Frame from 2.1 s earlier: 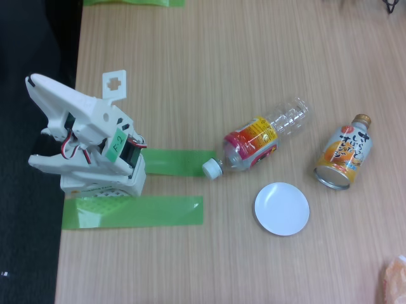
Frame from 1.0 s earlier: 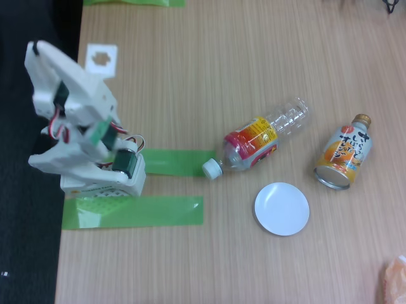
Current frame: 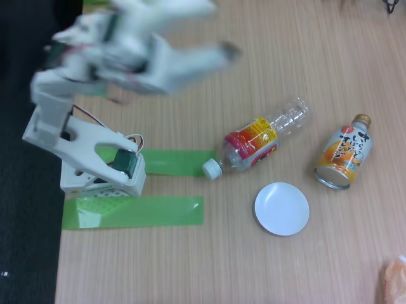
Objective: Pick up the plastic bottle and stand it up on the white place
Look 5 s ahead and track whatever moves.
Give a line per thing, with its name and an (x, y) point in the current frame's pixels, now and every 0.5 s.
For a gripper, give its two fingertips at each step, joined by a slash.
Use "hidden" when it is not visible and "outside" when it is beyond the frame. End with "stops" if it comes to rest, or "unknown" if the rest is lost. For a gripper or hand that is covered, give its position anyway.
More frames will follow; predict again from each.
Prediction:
clear plastic bottle with white cap: (260, 137) (260, 137) (260, 137) (260, 137) (260, 137) (260, 137) (260, 137) (261, 137) (268, 141) (275, 146) (277, 146)
orange juice can: (345, 153) (345, 153) (345, 153) (345, 153) (345, 153) (345, 153) (345, 153) (345, 153) (352, 157) (360, 162) (360, 161)
gripper: (245, 50)/(232, 16) (244, 157)/(269, 150) (219, 142)/(243, 133) (204, 149)/(214, 126) (184, 160)/(184, 138) (184, 161)/(182, 140) (206, 155)/(201, 134) (218, 167)/(209, 143) (222, 172)/(214, 150) (224, 174)/(216, 151) (234, 174)/(226, 152)

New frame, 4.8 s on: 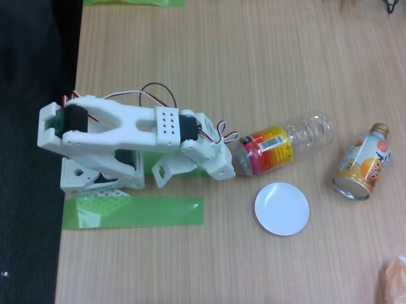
clear plastic bottle with white cap: (277, 146) (277, 146) (277, 146) (277, 146) (277, 146) (277, 146) (272, 133) (264, 116) (257, 98) (251, 84) (251, 85)
orange juice can: (363, 163) (355, 159) stops
gripper: (236, 173)/(227, 150) (234, 174)/(228, 159) (234, 175)/(228, 159) (230, 176)/(225, 161) (230, 176)/(225, 161) (230, 176)/(226, 166) (231, 159)/(226, 149) (209, 99)/(205, 91) (213, 107)/(207, 91) (206, 117)/(196, 89) (199, 106)/(186, 79)

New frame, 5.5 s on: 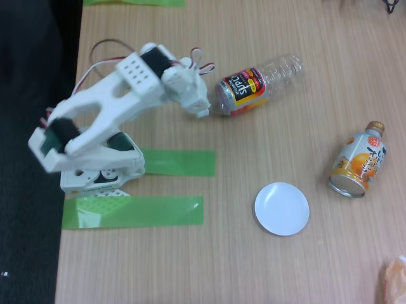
clear plastic bottle with white cap: (252, 87) (252, 87) (252, 87) (252, 87) (252, 87) (252, 87) (252, 87) (253, 88) (271, 63) (299, 53) (298, 109)
gripper: (208, 103)/(198, 76) (210, 112)/(200, 87) (212, 125)/(205, 100) (208, 114)/(198, 91) (206, 117)/(200, 103) (211, 114)/(205, 100) (208, 119)/(202, 106) (211, 117)/(207, 107) (215, 106)/(212, 95) (239, 30)/(241, 16) (261, 35)/(267, 26)

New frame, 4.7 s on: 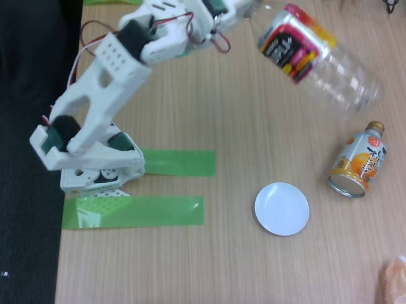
clear plastic bottle with white cap: (311, 56) (277, 131) (260, 139) (268, 115) (287, 133) (287, 149) (286, 144) (290, 162) (292, 175) (290, 178) (289, 179)
gripper: (250, 12)/outside (250, 65)/(255, 57) (215, 73)/(216, 74) (231, 48)/(234, 53) (291, 74)/(299, 78) (297, 93)/(304, 102) (298, 93)/(303, 103) (304, 122)/(308, 133) (306, 131)/(310, 143) (306, 138)/(309, 149) (306, 139)/(310, 150)

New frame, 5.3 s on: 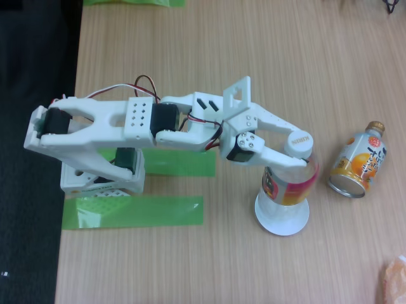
clear plastic bottle with white cap: (289, 179) (287, 180) (289, 181) (292, 182) (293, 189) (294, 195) (299, 202) (311, 210) (312, 212) (306, 210) (301, 208)
small white plate: (282, 209) (282, 209) (281, 208) (281, 211) (282, 216) (283, 220) (283, 223) stops
gripper: (307, 136)/(311, 147) (305, 137)/(309, 148) (306, 139)/(310, 150) (307, 140)/(311, 151) (312, 165)/(315, 177) (312, 165)/(315, 177) (312, 165)/(315, 177) (311, 169)/(317, 195) (311, 169)/(317, 198) (300, 167)/(304, 201) (264, 142)/(258, 162)

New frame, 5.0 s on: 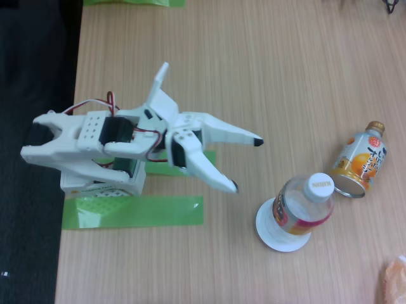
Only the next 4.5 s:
gripper: (264, 142)/(258, 162) (250, 158)/(244, 130) (237, 140)/(231, 119) (216, 127)/(211, 115) (189, 112)/(187, 108) (148, 94)/(147, 94) (73, 76)/(73, 76) (31, 77)/(31, 77) stops

